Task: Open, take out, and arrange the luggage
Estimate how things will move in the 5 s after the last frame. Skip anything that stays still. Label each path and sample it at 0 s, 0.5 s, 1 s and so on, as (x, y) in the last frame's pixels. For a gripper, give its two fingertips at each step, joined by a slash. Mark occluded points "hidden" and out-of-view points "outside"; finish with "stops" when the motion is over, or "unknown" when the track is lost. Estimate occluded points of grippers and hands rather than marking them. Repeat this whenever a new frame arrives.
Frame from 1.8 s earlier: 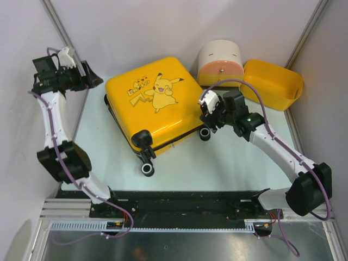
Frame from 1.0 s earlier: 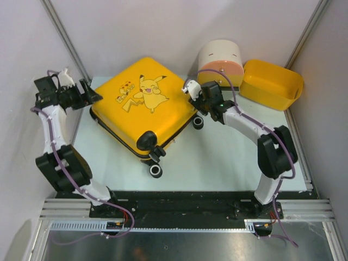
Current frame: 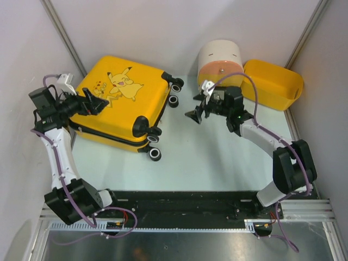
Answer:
yellow Pikachu suitcase: (119, 103) (119, 103) (119, 103) (119, 103) (119, 103) (119, 103) (121, 102) (123, 99) stops
robot's left gripper: (94, 100)/(108, 101) (104, 111)/(118, 118) (106, 119)/(121, 128) (105, 119)/(121, 128) (105, 120)/(121, 129) (113, 139)/(123, 150) (130, 141)/(136, 151) (147, 130)/(155, 136) (115, 114)/(130, 119) (108, 127)/(120, 128) (109, 127)/(122, 128)
robot's right gripper: (185, 114)/(192, 99) (171, 128)/(175, 117) (161, 124)/(163, 116) (157, 125)/(160, 119) (158, 122)/(158, 122) (154, 135)/(154, 135) (155, 135)/(155, 135) (162, 131)/(162, 131) (158, 132)/(158, 132) (147, 137)/(147, 137) (128, 144)/(132, 138)

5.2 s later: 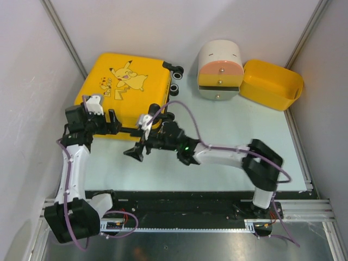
yellow Pikachu suitcase: (123, 97) (123, 97) (123, 97) (123, 97) (122, 100) (121, 103) (120, 105) (120, 105) (122, 104) (137, 101) (138, 104)
robot's left gripper: (105, 123)/(120, 124) (102, 127)/(118, 126) (95, 131)/(107, 124) (97, 133)/(108, 124) (96, 129)/(107, 120) (93, 128)/(104, 119) (94, 128)/(104, 120) (95, 130)/(106, 122) (97, 127)/(106, 118) (98, 107)/(106, 100) (92, 92)/(107, 88)
robot's right gripper: (124, 151)/(131, 135) (175, 120)/(183, 110) (173, 130)/(178, 128) (163, 134)/(165, 134) (151, 148)/(152, 148) (172, 141)/(175, 141) (183, 111)/(193, 104) (173, 96)/(182, 83) (177, 102)/(181, 96) (183, 123)/(190, 119) (165, 152)/(175, 147)

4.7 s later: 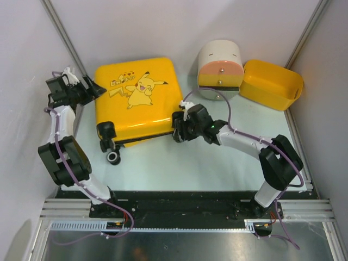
yellow Pikachu suitcase: (139, 103) (137, 105) (136, 106) (135, 106) (134, 106) (131, 103) (122, 95) (117, 91) (112, 90) (107, 90) (109, 90)
robot's left gripper: (95, 96)/(105, 90) (114, 97)/(132, 104) (159, 130)/(163, 151) (176, 137)/(166, 153) (184, 139)/(178, 145) (180, 118)/(177, 127) (142, 106)/(147, 115) (91, 104)/(103, 110) (78, 108)/(91, 113) (68, 113)/(82, 117) (62, 123)/(74, 125)
robot's right gripper: (174, 139)/(182, 136) (172, 140)/(181, 136) (189, 123)/(198, 121) (200, 122)/(210, 122) (203, 124)/(213, 123) (199, 124)/(207, 123) (156, 117)/(160, 114) (156, 130)/(161, 118) (159, 143)/(160, 131) (160, 137)/(161, 133) (159, 140)/(159, 140)

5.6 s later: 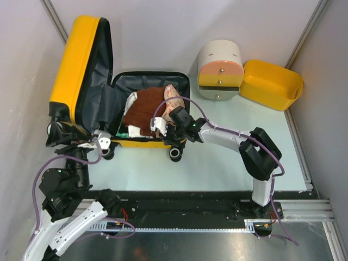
yellow Pikachu suitcase: (112, 90) (95, 90) (94, 88) (91, 85) stops
yellow plastic basket: (271, 85) (271, 85) (271, 85) (271, 85) (271, 85) (271, 85) (271, 85) (271, 85) (271, 85) (273, 99) (254, 123)
pink floral pouch: (172, 112) (173, 112) (169, 112) (164, 109) (161, 107) stops
brown towel: (145, 111) (144, 111) (142, 111) (137, 107) (135, 105) stops
robot's left gripper: (56, 121)/(73, 125) (44, 111)/(69, 117) (60, 117)/(83, 127) (81, 128)/(102, 141) (105, 122)/(124, 137) (105, 105)/(125, 117) (115, 106)/(133, 119) (133, 108)/(145, 122) (137, 110)/(148, 122) (138, 109)/(150, 120) (141, 102)/(152, 108)
robot's right gripper: (166, 143)/(166, 143) (166, 143)/(166, 143) (159, 143)/(160, 143) (153, 138)/(153, 138) (152, 136)/(154, 132) (159, 115)/(166, 98) (238, 94)/(254, 79) (268, 97)/(281, 86) (259, 98)/(268, 87) (265, 106)/(265, 106) (253, 136)/(253, 136)

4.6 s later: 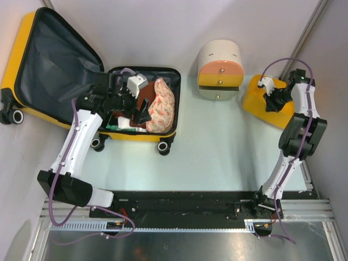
yellow plastic basket: (273, 102) (248, 128) (223, 136) stops
pink floral pouch: (161, 107) (161, 107) (161, 107) (161, 107) (196, 104) (194, 125) (194, 126) (194, 125) stops
robot's left gripper: (138, 107)/(150, 118) (142, 102)/(152, 107) (150, 103)/(156, 106) (157, 107)/(161, 108) (187, 124)/(187, 124) (179, 137)/(179, 137) (179, 136)/(179, 136) (179, 136)/(179, 136) (159, 109)/(170, 122) (152, 105)/(164, 109) (168, 112)/(168, 112)
robot's right gripper: (267, 111)/(267, 111) (241, 140)/(241, 140) (216, 151)/(216, 149) (216, 136)/(224, 125) (235, 111)/(247, 112) (215, 120)/(226, 122) (210, 130)/(222, 131) (209, 138)/(217, 138) (216, 130)/(216, 130) (218, 131)/(218, 131) (222, 131)/(222, 131)

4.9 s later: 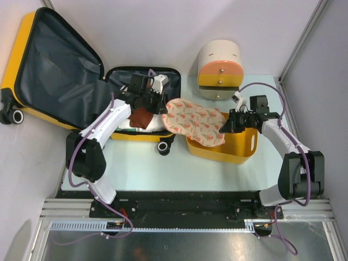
pink floral pouch: (195, 122) (209, 130) (223, 139) (219, 139) stops
robot's left gripper: (166, 111)/(168, 112) (187, 120)/(187, 120) (200, 132)/(200, 132) (189, 115)/(200, 125) (134, 92)/(148, 97) (130, 108)/(138, 120) (136, 114)/(139, 127) (136, 116)/(138, 120) (138, 113)/(138, 114) (134, 93)/(134, 93) (129, 88)/(129, 88)
robot's right gripper: (220, 131)/(220, 131) (242, 128)/(242, 128) (245, 140)/(245, 140) (231, 140)/(246, 134) (220, 121)/(235, 114) (185, 120)/(196, 115) (185, 116)/(197, 111) (187, 115)/(198, 111) (187, 115)/(198, 110) (187, 112)/(199, 103) (175, 117)/(183, 101)

